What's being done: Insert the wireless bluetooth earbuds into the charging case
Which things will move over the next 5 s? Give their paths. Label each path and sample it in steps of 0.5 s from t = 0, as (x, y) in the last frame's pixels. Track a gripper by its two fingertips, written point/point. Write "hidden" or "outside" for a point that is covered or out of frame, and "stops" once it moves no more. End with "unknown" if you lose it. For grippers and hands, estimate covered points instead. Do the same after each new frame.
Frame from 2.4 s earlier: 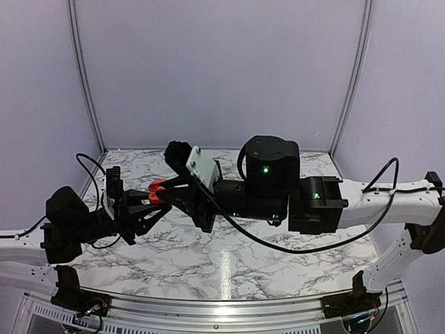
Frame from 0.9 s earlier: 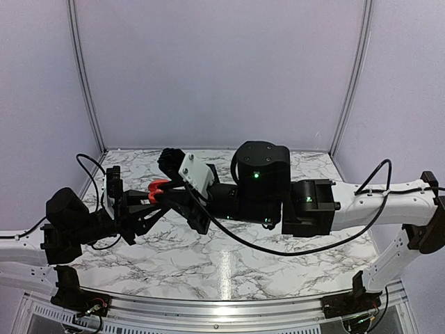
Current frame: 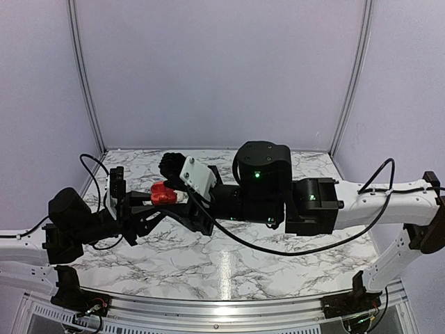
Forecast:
red charging case: (163, 193) (169, 201) (173, 207) stops
red earbud: (166, 196) (174, 205) (177, 211) hidden hidden hidden hidden hidden hidden (180, 213) (180, 211)
robot's left gripper: (170, 199)/(171, 206) (175, 207)/(176, 215) (179, 214)/(179, 221) stops
robot's right gripper: (157, 207)/(166, 185) (165, 217)/(178, 171) (169, 221)/(182, 176) (170, 214)/(184, 175) (168, 214)/(182, 177) (164, 214)/(177, 179) (162, 214)/(174, 181) (161, 216)/(172, 183) (162, 219)/(171, 184) (166, 210)/(178, 176) (167, 212)/(177, 179)

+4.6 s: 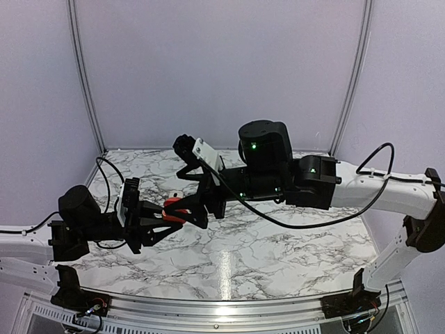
red charging case: (175, 211) (175, 208) (174, 201) (173, 196) (173, 196) (173, 196) (172, 199) (169, 205) (166, 205) stops
red earbud: (180, 212) (179, 211) (179, 202) (178, 197) (178, 197) (178, 197) (177, 200) (174, 206) (171, 207) stops
red earbud: hidden (303, 204) (303, 204) (303, 204) (303, 204) hidden hidden hidden hidden (239, 260) (239, 259)
robot's left gripper: (181, 217)/(181, 224) (181, 213)/(181, 221) (177, 204)/(179, 210) (177, 202)/(179, 208) (177, 202)/(179, 208) (177, 202)/(179, 208) (177, 203)/(179, 209) (173, 211)/(174, 217) (171, 211)/(172, 217) stops
robot's right gripper: (166, 209)/(179, 175) (172, 203)/(181, 173) (258, 166)/(272, 165) (295, 194)/(310, 194) (296, 201)/(309, 200) (300, 204)/(307, 203) (283, 208)/(287, 207) (236, 247)/(239, 245) (237, 260)/(242, 255) (234, 260)/(238, 255) (236, 259)/(238, 256)

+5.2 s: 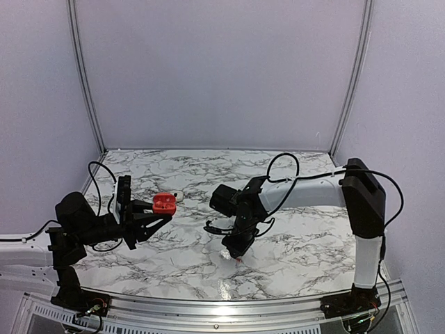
red charging case: (164, 204) (158, 196) (153, 194) (154, 202) (155, 204) (155, 203) (153, 202) (152, 200) stops
red earbud: (169, 205) (163, 197) (157, 196) (159, 205) (160, 207) (160, 206) (158, 204) (157, 204) hidden hidden (158, 198)
red earbud: (238, 259) (225, 217) (211, 170) (187, 181) (166, 198) (153, 200) (150, 200) stops
robot's left gripper: (169, 210)/(170, 216) (165, 203)/(166, 208) (160, 199)/(161, 205) (162, 209)/(161, 216) (163, 209)/(162, 217) (163, 209)/(162, 216) (162, 206)/(160, 214) (161, 205)/(160, 213) stops
robot's right gripper: (233, 257)/(235, 254) (221, 218)/(223, 215) (213, 156)/(215, 153) (183, 178)/(184, 173) (164, 193)/(166, 188) (156, 198)/(157, 192) (153, 194)/(155, 189) (152, 196)/(154, 191) (151, 198)/(153, 193) (153, 203)/(156, 195) (154, 209)/(160, 192)

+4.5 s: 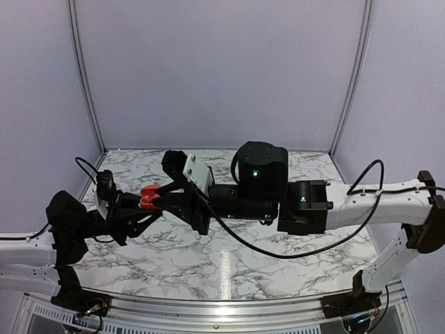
red charging case: (152, 197) (153, 197) (155, 197) (156, 199) (157, 201) (158, 202) (158, 199) (161, 198) (161, 195) (164, 197) (167, 203)
red earbud: hidden (158, 198) (159, 199) (161, 201) hidden (163, 204) (163, 200) (166, 199) (166, 196) (169, 198) (172, 202)
red earbud: (147, 199) (147, 198) (149, 199) (151, 201) (152, 203) (152, 204) (153, 200) (155, 199) (155, 196) (158, 198) (161, 202)
robot's left gripper: (161, 203)/(160, 211) (161, 203)/(160, 210) (164, 204)/(163, 211) (164, 205)/(163, 212) (165, 207)/(165, 214) (165, 209)/(164, 216) (166, 205)/(164, 213) (168, 204)/(167, 211) (169, 203)/(168, 210) (172, 206)/(171, 213) (175, 209)/(174, 215)
robot's right gripper: (153, 203)/(156, 195) (155, 210)/(160, 192) (159, 203)/(164, 187) (159, 197)/(160, 193) (158, 207)/(161, 195) (170, 210)/(178, 170) (167, 228)/(168, 199) (168, 232)/(168, 203) (167, 234)/(167, 200) (166, 231)/(168, 194) (163, 222)/(165, 190)

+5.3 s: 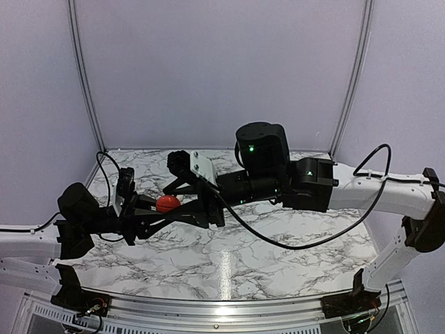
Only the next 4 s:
red charging case: (168, 205) (166, 195) (162, 183) (168, 201) (175, 208) stops
robot's left gripper: (175, 209)/(174, 215) (173, 200)/(173, 205) (164, 188)/(167, 189) (169, 210)/(172, 210) (174, 214)/(178, 213) (170, 211)/(179, 209) (148, 197)/(172, 194) (111, 172)/(134, 165) (94, 191)/(116, 180)
robot's right gripper: (164, 218)/(164, 194) (165, 217)/(165, 203) (198, 190)/(208, 156) (207, 192)/(219, 160) (207, 193)/(220, 160) (207, 193)/(221, 161) (214, 197)/(229, 167) (270, 171)/(291, 164) (301, 177)/(322, 181)

